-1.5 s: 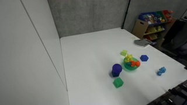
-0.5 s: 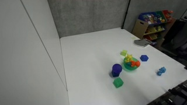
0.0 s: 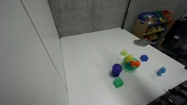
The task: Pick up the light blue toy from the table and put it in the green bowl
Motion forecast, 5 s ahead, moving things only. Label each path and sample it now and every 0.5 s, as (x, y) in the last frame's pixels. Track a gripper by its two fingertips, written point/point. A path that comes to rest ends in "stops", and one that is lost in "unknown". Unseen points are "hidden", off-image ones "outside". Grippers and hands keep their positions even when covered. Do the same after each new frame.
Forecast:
light blue toy: (161, 71) (161, 71) (161, 71) (161, 71) (161, 71) (161, 71) (161, 71) (161, 71) (161, 71) (160, 70) (158, 67)
gripper: (182, 39)/(173, 43) (181, 39)/(170, 42) (175, 47)/(164, 48) (174, 55)/(162, 55) (172, 62)/(161, 61) (167, 64)/(157, 63) (167, 65)/(157, 64) (169, 70)/(158, 69) (165, 70)/(156, 69) (161, 70)/(157, 70) (159, 67)/(156, 66)

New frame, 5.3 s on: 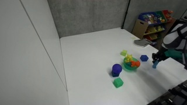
light blue toy: (156, 64) (148, 57) (142, 55) (137, 54) (134, 57) (134, 60) (134, 61) (134, 63) stops
gripper: (157, 63)/(153, 63) (149, 56)/(146, 56) (142, 53)/(139, 52) (138, 54)/(135, 54) (135, 56)/(132, 55) (135, 59)/(132, 58) (135, 60)/(131, 60) (138, 60)/(130, 59) (140, 57)/(131, 56) (145, 50)/(135, 49) (155, 45)/(144, 46)

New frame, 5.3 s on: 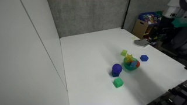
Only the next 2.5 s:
gripper: (161, 42)/(150, 43) (173, 32)/(161, 33) outside/(175, 25) outside outside outside

